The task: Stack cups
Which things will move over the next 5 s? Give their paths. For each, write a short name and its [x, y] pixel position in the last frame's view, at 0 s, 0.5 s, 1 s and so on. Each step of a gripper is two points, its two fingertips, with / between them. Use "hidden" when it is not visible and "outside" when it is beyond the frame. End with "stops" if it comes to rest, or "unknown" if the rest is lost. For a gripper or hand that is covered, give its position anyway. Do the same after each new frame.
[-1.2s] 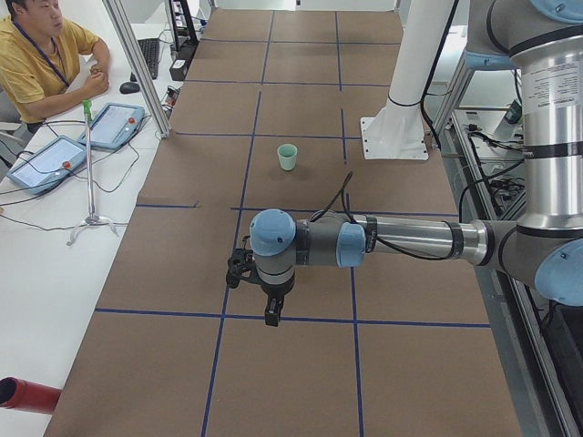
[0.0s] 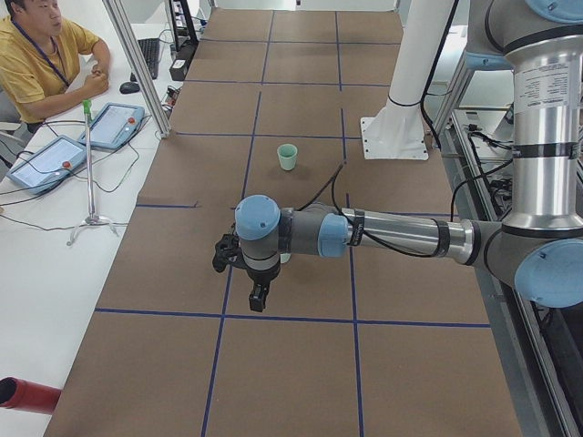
light green cup: [281, 250] [281, 250] [281, 250] [281, 250] [281, 250] [281, 241] [278, 213] [275, 184] [277, 156] [279, 142] [280, 143]
robot's left gripper: [260, 303]/[270, 272] [261, 275]/[267, 247] [268, 262]/[271, 236] [272, 265]/[275, 241] [277, 267]/[279, 247] [278, 256]/[278, 253] [278, 231]/[278, 230] [274, 184]/[274, 183] [279, 148]/[279, 148] [284, 148]/[283, 148] [283, 149]/[283, 148]

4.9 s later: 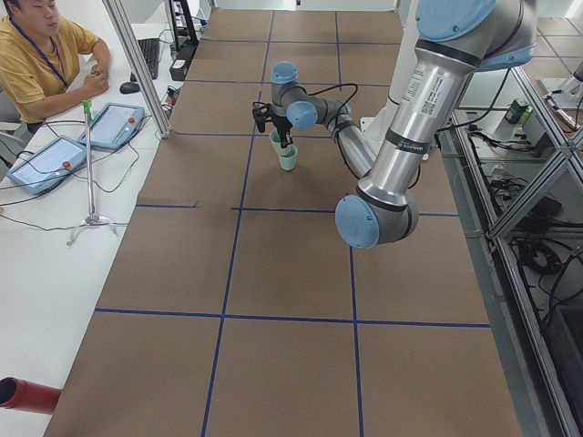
light green cup: [280, 143] [283, 148] [286, 153] stops
robot's left gripper: [283, 149]/[283, 148] [285, 149]/[285, 148] [287, 149]/[287, 148] [288, 153]/[283, 140] [284, 173]/[283, 154] [269, 227]/[275, 205] [271, 296]/[279, 267] [282, 317]/[286, 285] [284, 313]/[287, 280] stops

